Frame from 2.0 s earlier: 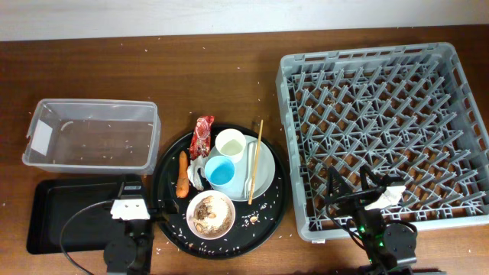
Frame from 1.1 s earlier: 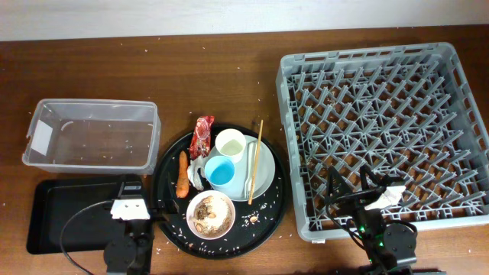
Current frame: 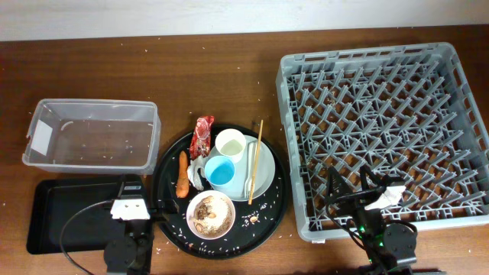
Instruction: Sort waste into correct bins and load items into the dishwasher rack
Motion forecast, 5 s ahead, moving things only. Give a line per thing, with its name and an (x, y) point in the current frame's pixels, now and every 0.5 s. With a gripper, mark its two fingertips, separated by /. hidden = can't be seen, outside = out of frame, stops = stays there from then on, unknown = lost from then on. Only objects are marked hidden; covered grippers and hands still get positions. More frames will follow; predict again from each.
white cup: (231, 144) (231, 144) (231, 144) (228, 144) (228, 144) (237, 141) (245, 139) (240, 147) (251, 155) (354, 121) (418, 174)
robot's left gripper: (126, 176)/(167, 174) (126, 176)/(167, 174) (143, 152)/(186, 163) (214, 136)/(233, 141) (216, 128)/(232, 132) (221, 136)/(221, 136) (243, 139)/(243, 139) (237, 132)/(237, 132) (248, 141)/(248, 141) (228, 109)/(241, 129) (207, 115)/(227, 129)
robot's right gripper: (331, 168)/(360, 167) (331, 168)/(360, 167) (335, 171)/(371, 167) (323, 149)/(361, 151) (323, 153)/(362, 155) (326, 152)/(358, 154) (278, 192)/(280, 153) (259, 171)/(269, 137) (256, 178)/(257, 147) (350, 140)/(368, 139) (403, 167)/(427, 184)

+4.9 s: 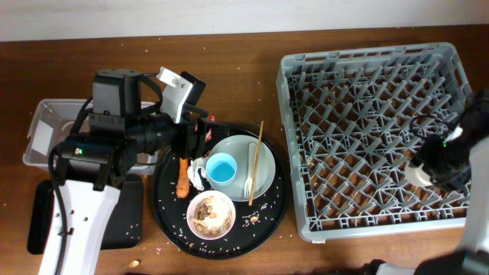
white cup: (421, 172) (408, 184) (406, 186) hidden hidden (406, 186) stops
blue cup: (222, 169) (222, 169) (225, 163) (230, 145) (320, 144) (432, 147) (441, 165) hidden (447, 176) stops
wooden chopsticks: (256, 162) (256, 162) (256, 162) (256, 162) (256, 162) (256, 162) (256, 162) (256, 162) (256, 162) (259, 165) (282, 148)
white plastic fork: (250, 170) (250, 170) (250, 170) (250, 170) (250, 170) (250, 170) (250, 170) (250, 170) (250, 170) (241, 170) (238, 170)
robot's left gripper: (208, 115)/(228, 129) (194, 147)/(214, 151) (212, 161)/(212, 161) (219, 127)/(219, 127) (219, 129)/(219, 129) (211, 114)/(223, 132) (207, 115)/(223, 131) (194, 150)/(220, 157) (181, 166)/(199, 167) (146, 154)/(190, 153) (146, 154)/(190, 153)
robot's right gripper: (413, 167)/(431, 181) (366, 149)/(397, 157) (341, 157)/(371, 160) (249, 165)/(268, 134) (233, 167)/(241, 137) (413, 159)/(442, 172) (445, 157)/(464, 182) (334, 141)/(365, 141) (277, 161)/(297, 159) (254, 163)/(259, 163) (304, 120)/(304, 120)

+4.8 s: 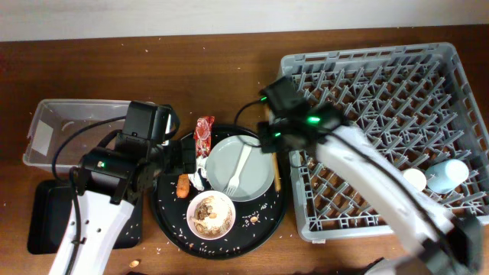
wooden chopsticks: (272, 147) (303, 151) (307, 151) stops
white plastic fork: (238, 170) (238, 170) hidden hidden hidden hidden (303, 152) stops
grey plate: (241, 168) (241, 168) (241, 168) (241, 168) (241, 168) (261, 143) (275, 125) hidden hidden (374, 111) (374, 111)
robot's left gripper: (146, 154)/(190, 153) (146, 154)/(190, 153) (146, 154)/(190, 153) (146, 154)/(190, 153) (146, 154)/(190, 153) (146, 154)/(190, 153) (146, 154)/(190, 153) (146, 154)/(190, 153) (151, 155)/(194, 154) (198, 156)/(219, 158) (167, 128)/(167, 128)
robot's right gripper: (268, 139)/(269, 139) (263, 136)/(280, 134) (237, 171)/(238, 172) (295, 128)/(304, 127) (260, 180)/(276, 184) (276, 177)/(276, 177) (433, 98)/(434, 98) (386, 98)/(404, 97) (275, 150)/(302, 147) (344, 122)/(384, 140) (340, 122)/(379, 139)

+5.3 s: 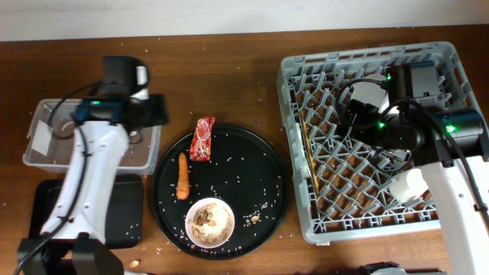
red wrapper: (202, 139) (163, 140) (122, 141) (122, 147) hidden hidden (122, 147) (122, 147) hidden (122, 147) (122, 147)
carrot: (183, 175) (183, 175) (183, 175) (174, 177) (146, 184) (124, 199) (105, 214) stops
pale pink bowl: (209, 222) (209, 222) (209, 222) (209, 222) (209, 222) (209, 222) (210, 222) (200, 219) (122, 190) (90, 187) (96, 182)
rice and food scraps: (209, 224) (209, 224) (209, 224) (209, 224) (209, 224) (209, 224) (210, 224) (200, 221) (123, 197) (101, 219) (99, 219)
robot's left gripper: (131, 116)/(158, 111) (205, 137)/(208, 138) (139, 111)/(139, 111) (172, 170)/(190, 169) (172, 172)/(182, 171) (107, 228)/(118, 201) (198, 197)/(215, 202) (234, 235)/(239, 239) (136, 179)/(136, 179) (94, 184)/(94, 184) (95, 185)/(95, 185)

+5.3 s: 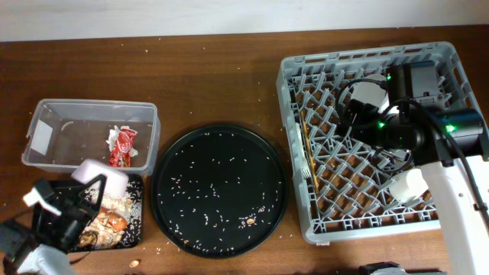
pale pink bowl: (101, 179) (296, 103) (311, 113) stops
robot's left gripper: (105, 177)/(105, 177) (302, 112)/(302, 112) (310, 109)/(319, 119) (114, 136)/(156, 125) (77, 145)/(125, 138) (77, 145)/(125, 138) (121, 174)/(167, 177) (134, 174)/(176, 176) stops
robot's right gripper: (339, 122)/(379, 139) (339, 123)/(379, 140) (339, 122)/(379, 140) (339, 123)/(379, 140) (375, 145)/(418, 150) (336, 167)/(370, 165) stops

